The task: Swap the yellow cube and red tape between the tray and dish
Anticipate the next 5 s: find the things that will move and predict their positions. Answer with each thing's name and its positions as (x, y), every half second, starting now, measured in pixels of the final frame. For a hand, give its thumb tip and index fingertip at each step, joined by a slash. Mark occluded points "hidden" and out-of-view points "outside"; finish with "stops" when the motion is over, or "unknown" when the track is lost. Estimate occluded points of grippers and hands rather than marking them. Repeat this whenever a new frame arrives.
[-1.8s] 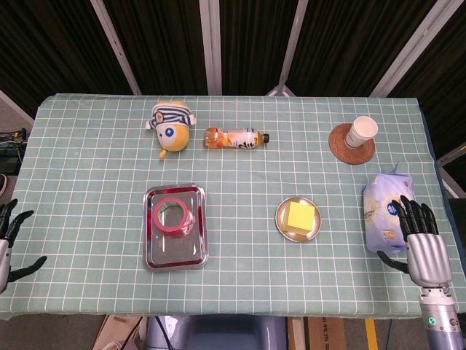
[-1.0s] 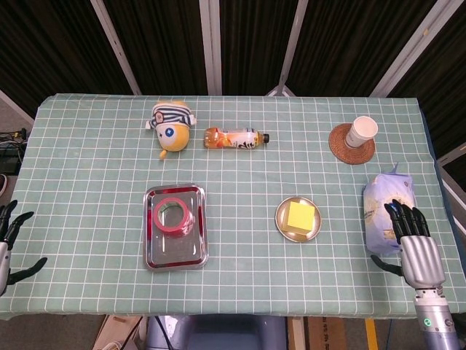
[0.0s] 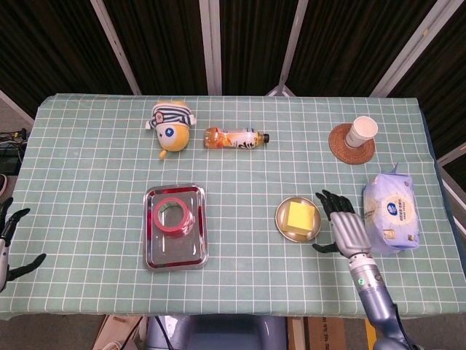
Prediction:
yellow cube: (299, 218) (299, 218) (299, 217) (282, 209) (259, 201) (233, 194) (229, 192) stops
left robot hand: (45, 254)/(29, 209) (44, 254)/(28, 209) (44, 253)/(27, 208) (44, 252)/(27, 207) (44, 252)/(28, 207) (46, 252)/(31, 208) (44, 252)/(29, 207) (60, 251)/(50, 203) (117, 242)/(124, 196) (154, 236)/(170, 195) (167, 234)/(184, 197)
right robot hand: (313, 245)/(316, 193) (293, 238)/(295, 190) (293, 233)/(293, 195) (277, 223)/(276, 188) (256, 214)/(253, 182) (228, 208)/(224, 176) (233, 217)/(220, 172) (304, 220)/(301, 167) (353, 256)/(361, 203) (376, 269)/(390, 216) (378, 267)/(394, 215)

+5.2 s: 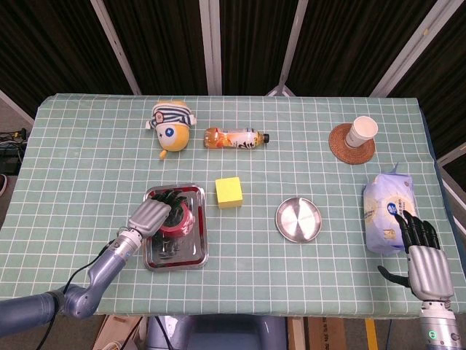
red tape roll: (171, 215) (172, 215) (185, 221) (222, 236) (242, 244) (250, 246) stops
left robot hand: (169, 234)/(186, 198) (167, 234)/(182, 198) (181, 240)/(197, 203) (215, 254)/(234, 217) (233, 261)/(255, 225) (241, 256)/(263, 217) (240, 231)/(257, 189) (233, 215)/(247, 174) (226, 214)/(239, 174) (226, 214)/(239, 176) (227, 210)/(240, 175)
right robot hand: (379, 267)/(395, 214) (377, 267)/(394, 214) (377, 267)/(396, 214) (382, 265)/(403, 214) (386, 265)/(408, 213) (387, 265)/(410, 213) (387, 265)/(409, 213) (386, 266)/(408, 214) stops

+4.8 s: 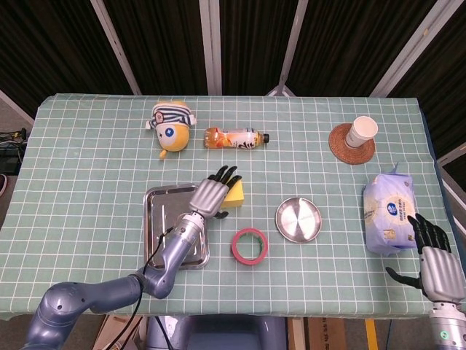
yellow cube: (230, 192) (229, 189) (208, 195) (175, 210) (174, 213) (178, 211) stops
left robot hand: (227, 213)/(241, 176) (226, 205)/(239, 172) (205, 208)/(217, 178) (173, 223)/(184, 194) (169, 232)/(180, 199) (159, 244)/(173, 199) (112, 250)/(110, 203) (96, 248)/(89, 200) (94, 246)/(85, 198) (93, 243)/(81, 196) (93, 242)/(79, 195)
right robot hand: (387, 268)/(408, 217) (387, 269)/(408, 217) (385, 270)/(406, 218) (384, 270)/(404, 218) (385, 270)/(406, 218) (385, 271)/(405, 218) (352, 265)/(361, 210) (293, 266)/(283, 213) (264, 268)/(248, 220) (255, 268)/(239, 221) (250, 268)/(236, 228)

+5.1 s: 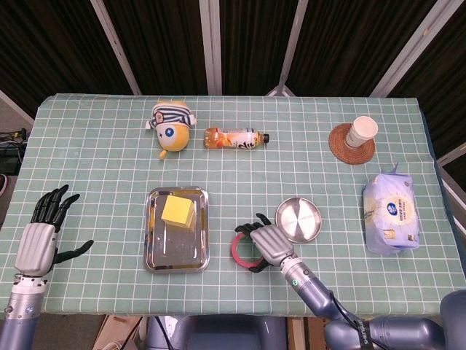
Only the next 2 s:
red tape roll: (250, 249) (258, 241) (291, 221) (299, 218) (302, 217)
right robot hand: (250, 268)/(236, 230) (258, 260)/(247, 226) (288, 239)/(282, 205) (300, 239)/(291, 193) (319, 235)/(315, 184)

